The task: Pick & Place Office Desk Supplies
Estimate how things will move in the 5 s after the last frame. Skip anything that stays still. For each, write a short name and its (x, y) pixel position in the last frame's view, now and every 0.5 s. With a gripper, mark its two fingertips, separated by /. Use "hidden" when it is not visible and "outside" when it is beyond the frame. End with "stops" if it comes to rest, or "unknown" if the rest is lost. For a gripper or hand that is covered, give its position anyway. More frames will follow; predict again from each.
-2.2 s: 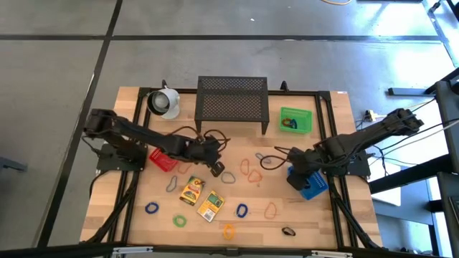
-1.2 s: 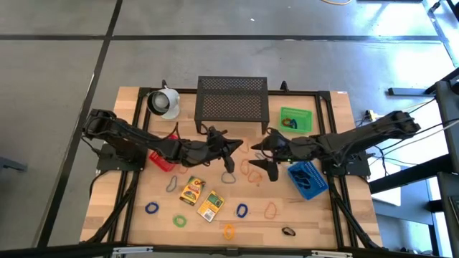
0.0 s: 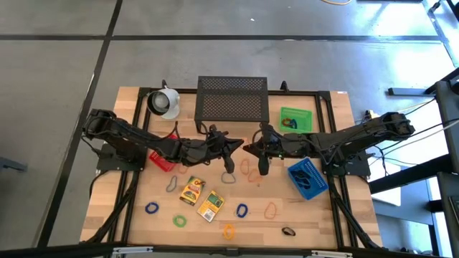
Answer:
orange rubber band: (246, 145) (260, 158) (272, 169) hidden hidden hidden hidden hidden hidden hidden (308, 178)
gray rubber band: (171, 184) (171, 184) (171, 184) hidden hidden hidden hidden hidden hidden hidden (233, 160)
robot's left gripper: (243, 141)/(243, 141) (241, 145)/(243, 149) (222, 154)/(226, 160) (204, 158)/(208, 162) (182, 175)/(187, 179) (169, 190)/(175, 195) (170, 189)/(176, 193) (170, 187)/(173, 190) (180, 185)/(180, 185) (213, 175)/(213, 175) (236, 166)/(236, 166)
robot's right gripper: (243, 148)/(243, 148) (245, 151)/(245, 150) (283, 175)/(283, 175) (312, 183)/(312, 183) (310, 181)/(310, 181) (307, 182)/(312, 177) (306, 185)/(312, 177) (302, 178)/(306, 171) (291, 165)/(295, 158) (263, 155)/(266, 145) (244, 159)/(246, 147)

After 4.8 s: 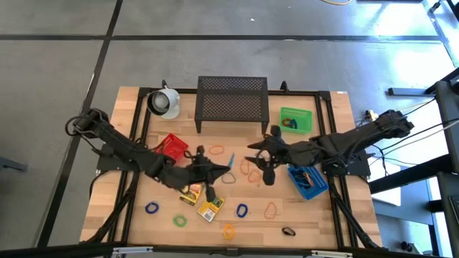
gray rubber band: (231, 161) (237, 159) (243, 157) (252, 161) (262, 165) (272, 170) hidden hidden hidden hidden hidden
robot's left gripper: (230, 168)/(230, 168) (240, 166)/(240, 166) (244, 162)/(244, 162) (244, 162)/(244, 162) (244, 148)/(245, 153) (230, 141)/(233, 149) (216, 140)/(220, 146) (216, 140)/(219, 147) (214, 139)/(218, 146) (214, 140)/(217, 147) (216, 153)/(218, 160)
robot's right gripper: (245, 158)/(248, 147) (244, 160)/(245, 145) (238, 157)/(240, 142) (237, 150)/(237, 147) (239, 144)/(239, 144) (271, 162)/(271, 162) (302, 181)/(302, 181) (307, 183)/(307, 183) (310, 175)/(310, 175) (303, 176)/(304, 175) (300, 179)/(308, 174)

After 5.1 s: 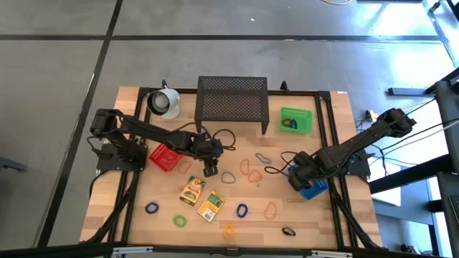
orange rubber band: (255, 176) (255, 176) (255, 176) (255, 176) (255, 176) hidden hidden hidden (261, 159) hidden hidden
robot's left gripper: (215, 153)/(217, 161) (211, 157)/(213, 164) (227, 157)/(227, 164) (225, 165)/(227, 172) (225, 168)/(228, 174) (223, 174)/(226, 181) (223, 172)/(226, 179) (222, 167)/(225, 174) (227, 157)/(231, 164) stops
robot's right gripper: (301, 182)/(310, 175) (299, 184)/(307, 177) (290, 179)/(296, 172) (272, 175)/(274, 165) (262, 188)/(260, 178) (258, 185)/(257, 177) (257, 181)/(257, 181) (255, 169)/(255, 169) (261, 164)/(261, 164) (299, 182)/(299, 182) (307, 183)/(307, 183)

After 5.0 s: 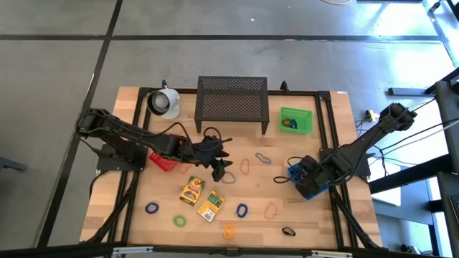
robot's left gripper: (229, 156)/(232, 163) (229, 156)/(232, 163) (228, 160)/(231, 167) (227, 165)/(230, 172) (227, 167)/(230, 174) (227, 165)/(230, 172) (227, 165)/(230, 172) (227, 164)/(230, 171) (230, 152)/(234, 159) (235, 157)/(239, 163) (236, 164)/(239, 171)
robot's right gripper: (307, 183)/(307, 183) (305, 183)/(309, 180) (302, 181)/(310, 173) (305, 184)/(308, 172) (306, 186)/(308, 174) (298, 182)/(307, 173) (297, 181)/(310, 174) (295, 179)/(302, 168) (300, 189)/(305, 179) (296, 176)/(307, 174) (290, 183)/(298, 175)

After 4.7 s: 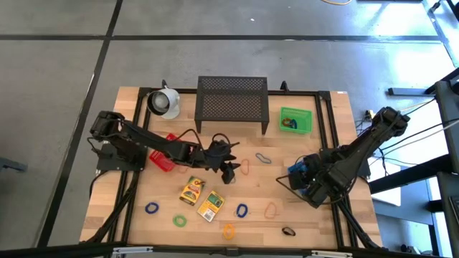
gray rubber band: (228, 178) (228, 178) (228, 178) hidden hidden (241, 182) (245, 178) (248, 171) (250, 168) (250, 168) (265, 175)
robot's left gripper: (236, 159)/(240, 165) (227, 173)/(230, 180) (230, 178)/(231, 186) (226, 185)/(226, 187) (231, 185)/(231, 185) (242, 179)/(242, 179) (248, 174)/(248, 175) (251, 168)/(251, 169) (251, 165)/(251, 166) (251, 165)/(251, 165) (247, 159)/(248, 166)
robot's right gripper: (296, 175)/(307, 173) (286, 192)/(291, 182) (283, 190)/(288, 180) (283, 192)/(289, 181) (281, 187)/(287, 177) (266, 187)/(268, 173) (252, 179)/(251, 164) (250, 178)/(248, 163) (249, 175)/(249, 165) (249, 170)/(249, 170) (268, 173)/(268, 173)

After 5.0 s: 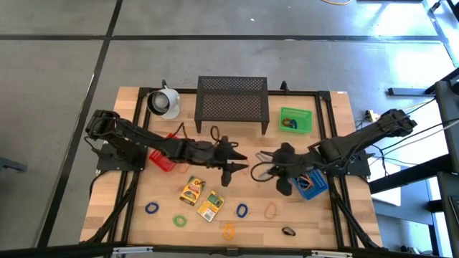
gray rubber band: (265, 175) hidden hidden hidden hidden hidden hidden hidden hidden hidden (302, 177)
orange rubber band: hidden hidden hidden hidden (216, 150) (216, 150) (216, 150) (217, 150) (224, 150) (232, 147) (235, 148)
robot's left gripper: (247, 159)/(248, 166) (231, 155)/(235, 162) (226, 153)/(229, 159) (212, 150)/(214, 158) (213, 150)/(214, 157) (213, 151)/(214, 158) (214, 154)/(214, 160) (213, 156)/(213, 156) (225, 155)/(225, 155) (233, 150)/(233, 151) (233, 154)/(233, 154)
robot's right gripper: (268, 173)/(268, 173) (306, 178)/(306, 178) (311, 180)/(312, 179) (308, 184)/(315, 177) (301, 185)/(310, 175) (304, 186)/(312, 177) (305, 187)/(313, 178) (306, 187)/(313, 179) (299, 178)/(305, 172) (276, 162)/(281, 154) (256, 155)/(258, 144)

